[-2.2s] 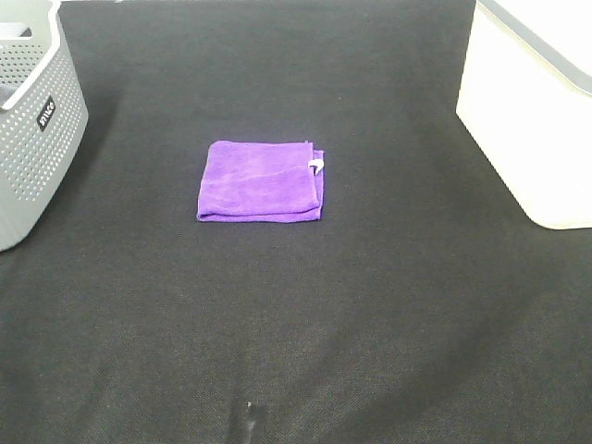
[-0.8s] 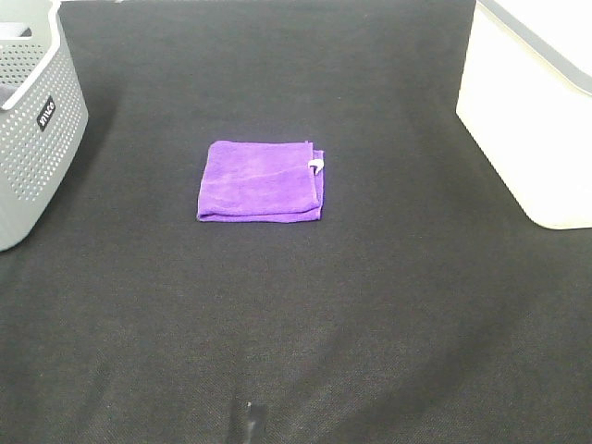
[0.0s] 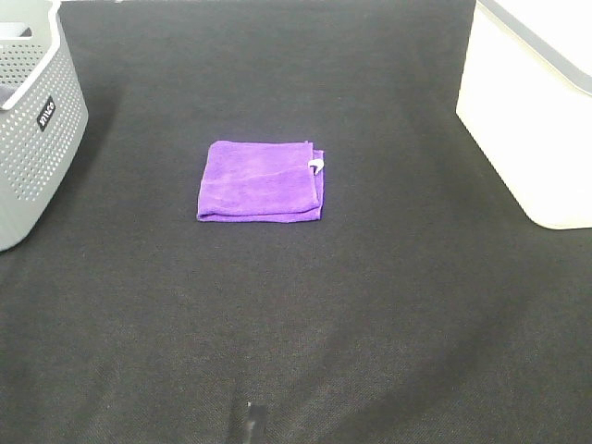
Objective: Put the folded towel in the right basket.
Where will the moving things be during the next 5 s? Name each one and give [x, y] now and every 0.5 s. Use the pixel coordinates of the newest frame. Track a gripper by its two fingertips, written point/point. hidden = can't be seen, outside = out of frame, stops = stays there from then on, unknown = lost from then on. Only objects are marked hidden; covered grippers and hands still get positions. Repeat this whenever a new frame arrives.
purple folded towel: [261, 182] [261, 182] [261, 182] [261, 182] [261, 182] [261, 182] [261, 182] [261, 182] [259, 183] [251, 184] [264, 110]
black robot gripper: outside outside outside outside outside outside [284, 133]/[346, 161] [294, 150]/[348, 179] [266, 157]/[318, 183] [256, 183]/[277, 190] [263, 100]/[271, 104]

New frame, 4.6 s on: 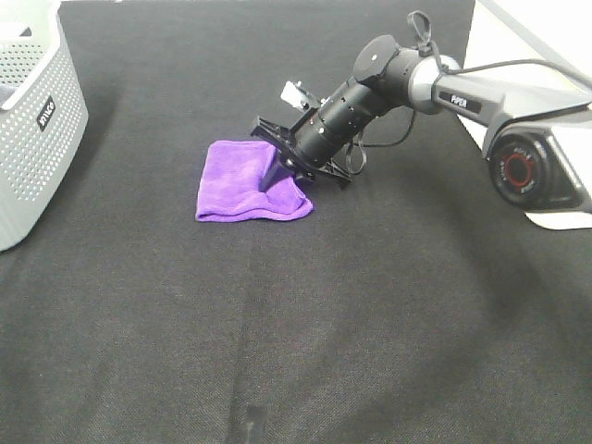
purple folded towel: [250, 184] [267, 91] [377, 66] [494, 46] [579, 31] hidden hidden hidden hidden hidden hidden
black robot gripper: [263, 189]/[272, 191] [263, 78]/[270, 82] outside outside outside outside outside outside outside outside outside

